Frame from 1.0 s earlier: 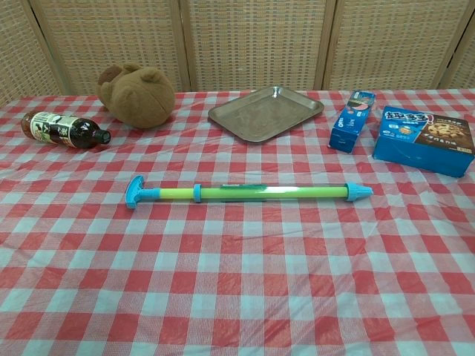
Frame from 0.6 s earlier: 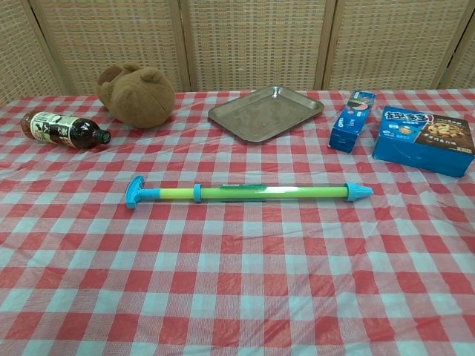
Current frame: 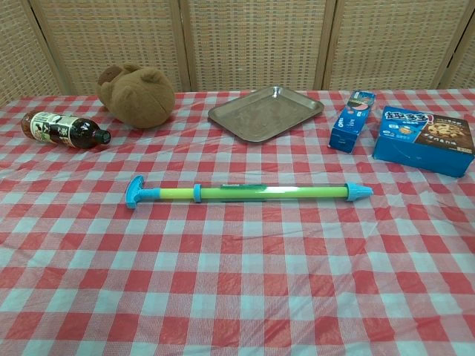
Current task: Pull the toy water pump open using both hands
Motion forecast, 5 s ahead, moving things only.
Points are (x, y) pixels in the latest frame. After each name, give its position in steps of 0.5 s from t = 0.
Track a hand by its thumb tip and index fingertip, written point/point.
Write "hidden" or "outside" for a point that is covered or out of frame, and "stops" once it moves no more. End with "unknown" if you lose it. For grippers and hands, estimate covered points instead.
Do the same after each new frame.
green and blue toy water pump: (249, 193) (249, 193) (249, 193) (249, 193) (249, 193) (249, 193) (249, 193) (250, 200) (240, 170) (233, 132) (224, 115)
left robot hand: outside outside (41, 149)/(49, 119) (108, 174)/(119, 146) (142, 190)/(150, 169) (157, 200)/(165, 179) (161, 207)/(165, 189) (160, 200)/(163, 187) (149, 168)/(152, 156) (136, 140)/(138, 127) (124, 124)/(126, 110)

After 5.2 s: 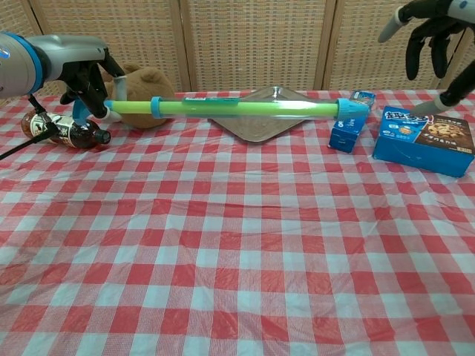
green and blue toy water pump: (221, 108) (228, 108) (238, 109) (240, 110) (243, 111) (245, 113) (247, 116) (245, 118) (250, 115) (257, 114) (258, 131)
left robot hand: (120, 118)/(122, 103) (125, 118)/(128, 102) (132, 123)/(134, 107) (135, 124)/(137, 108) (134, 125)/(136, 110) (124, 128)/(126, 112) (101, 130)/(103, 114) (76, 134)/(78, 119) (66, 135)/(69, 119) (65, 134)/(68, 118) (68, 144)/(75, 131)
right robot hand: (413, 111)/(381, 40) (374, 113)/(351, 59) (364, 126)/(344, 77) (358, 131)/(350, 97) (359, 125)/(358, 99) (372, 125)/(372, 99) (396, 128)/(397, 101) (416, 128)/(418, 102) (433, 122)/(436, 96) (450, 119)/(453, 93) (456, 133)/(441, 89)

